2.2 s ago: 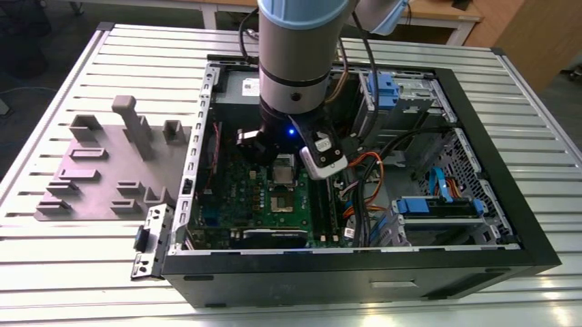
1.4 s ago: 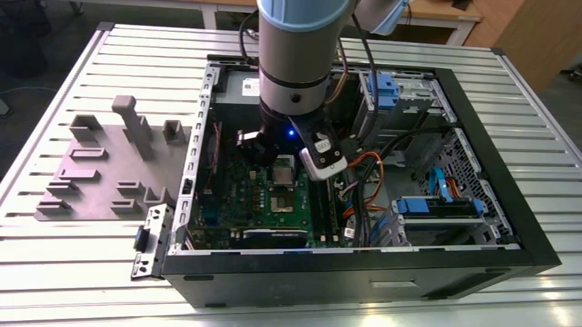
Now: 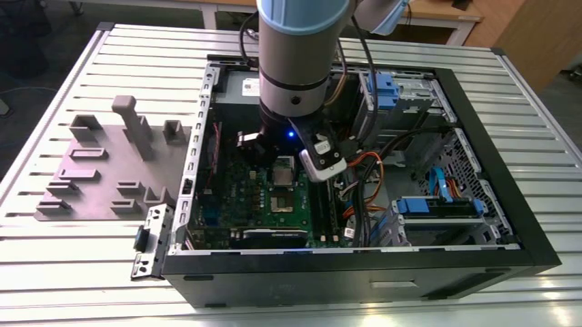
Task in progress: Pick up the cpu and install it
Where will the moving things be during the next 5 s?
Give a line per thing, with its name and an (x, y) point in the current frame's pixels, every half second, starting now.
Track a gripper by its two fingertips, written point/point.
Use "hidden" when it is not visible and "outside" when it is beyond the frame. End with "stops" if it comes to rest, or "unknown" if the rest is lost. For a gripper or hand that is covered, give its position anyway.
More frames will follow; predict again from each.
square silver CPU: (283, 176) (283, 177) (283, 177) (283, 178) (283, 179) (283, 181) (282, 185) (282, 187) stops
gripper: (298, 179)/(276, 179) (298, 180)/(276, 180) (298, 180)/(276, 180) (298, 180)/(276, 180) (298, 180)/(276, 181) (298, 183)/(276, 183) (298, 188)/(276, 189) (298, 192)/(276, 193) stops

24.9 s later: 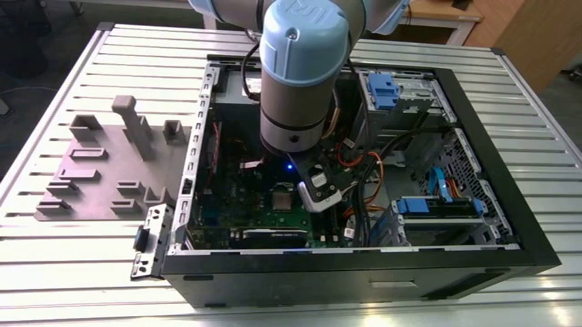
gripper: (300, 202)/(272, 202) (300, 201)/(272, 201) (296, 201)/(276, 201) (291, 201)/(281, 201) (286, 200)/(286, 200) stops

